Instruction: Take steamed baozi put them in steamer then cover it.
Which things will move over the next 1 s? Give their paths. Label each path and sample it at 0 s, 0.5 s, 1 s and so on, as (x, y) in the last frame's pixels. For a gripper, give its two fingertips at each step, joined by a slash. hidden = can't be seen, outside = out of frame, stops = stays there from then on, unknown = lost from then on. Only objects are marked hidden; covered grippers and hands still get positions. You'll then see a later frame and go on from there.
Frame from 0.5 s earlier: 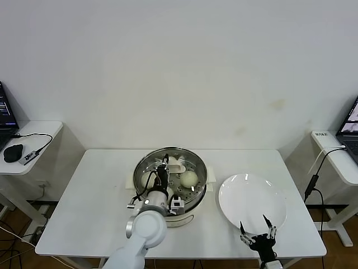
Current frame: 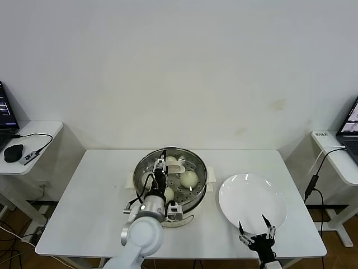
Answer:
robot's left gripper: (166, 150)/(168, 162) (159, 157)/(167, 174) (115, 181)/(141, 192)

